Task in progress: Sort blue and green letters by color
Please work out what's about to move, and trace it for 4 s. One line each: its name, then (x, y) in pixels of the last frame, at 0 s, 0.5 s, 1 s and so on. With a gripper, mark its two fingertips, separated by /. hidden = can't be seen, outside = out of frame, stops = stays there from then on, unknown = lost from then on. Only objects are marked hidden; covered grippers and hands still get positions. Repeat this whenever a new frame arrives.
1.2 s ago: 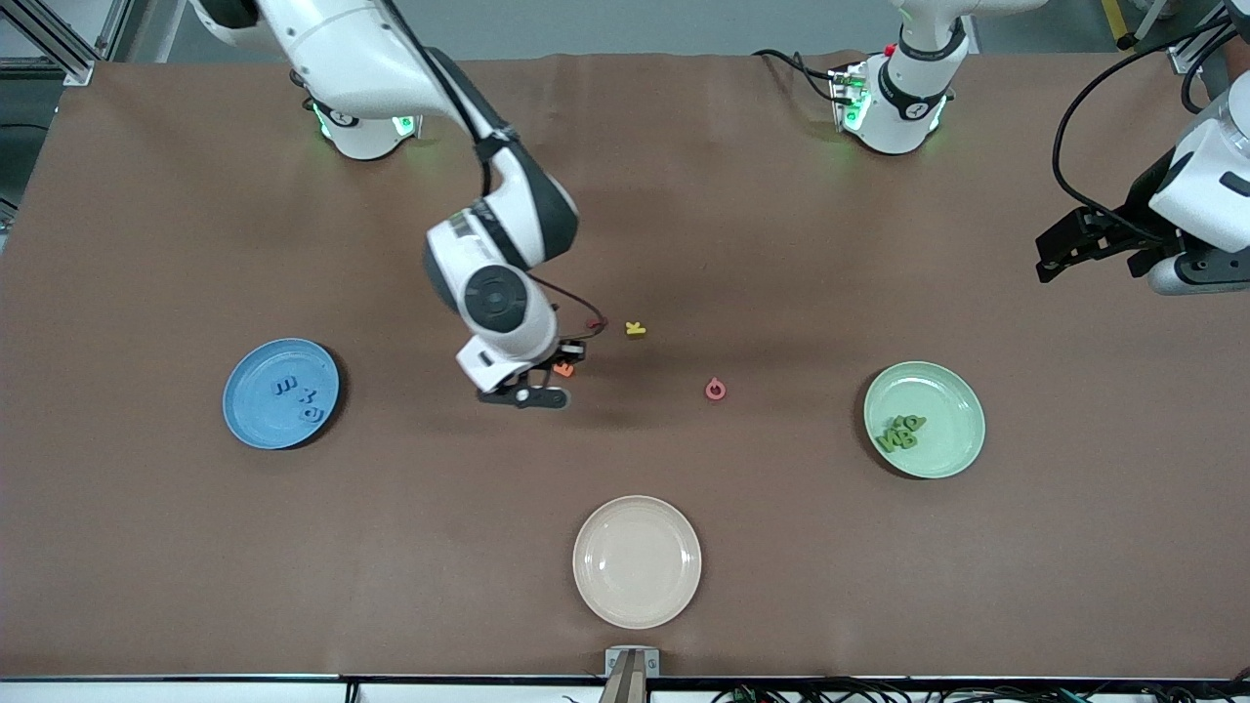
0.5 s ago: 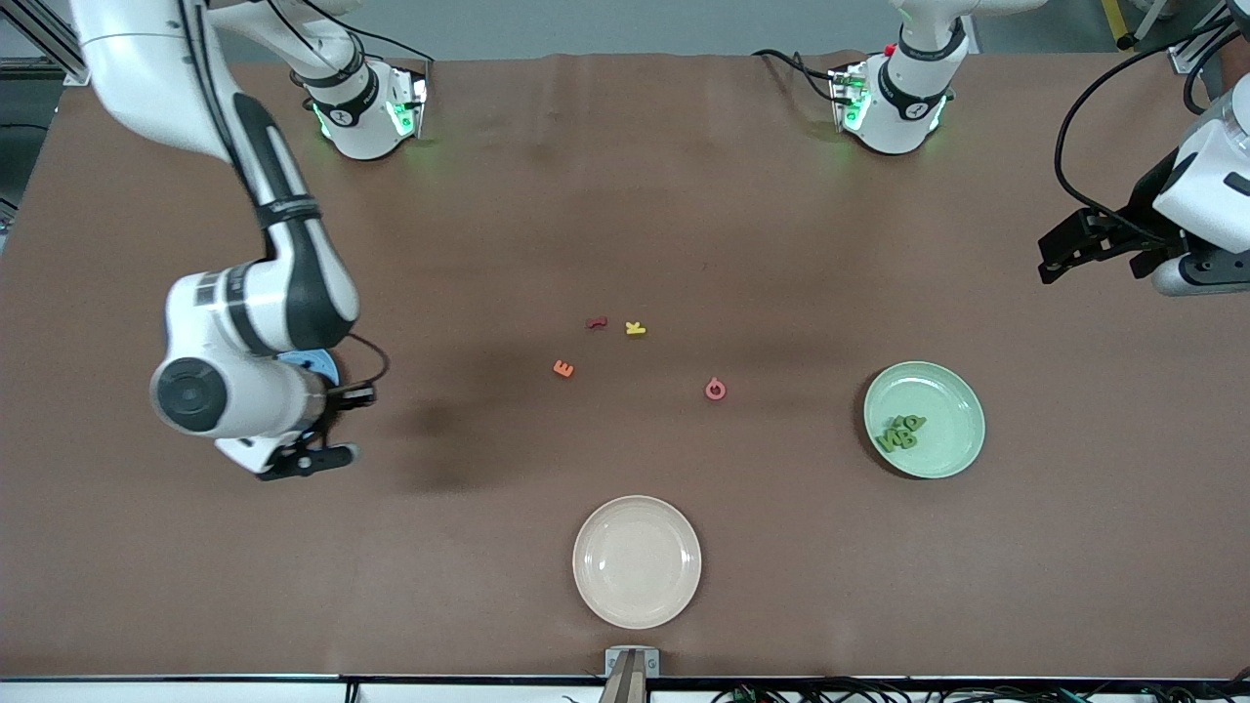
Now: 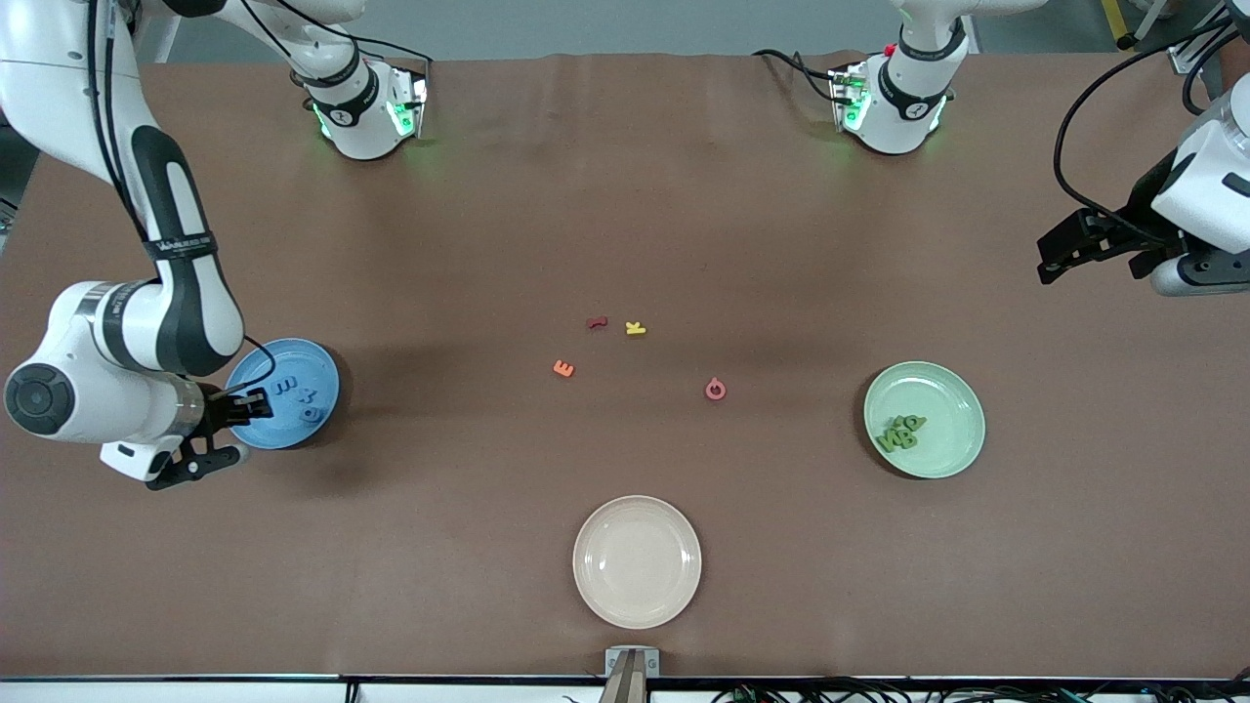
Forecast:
robot's right gripper: (248, 419)/(267, 412) (244, 420)/(263, 413) (249, 423)/(275, 413) (217, 414)/(269, 395) (174, 353)/(235, 342) (89, 301)/(165, 292) (44, 264)/(127, 258) (65, 260)/(145, 255) (73, 257)/(154, 250)

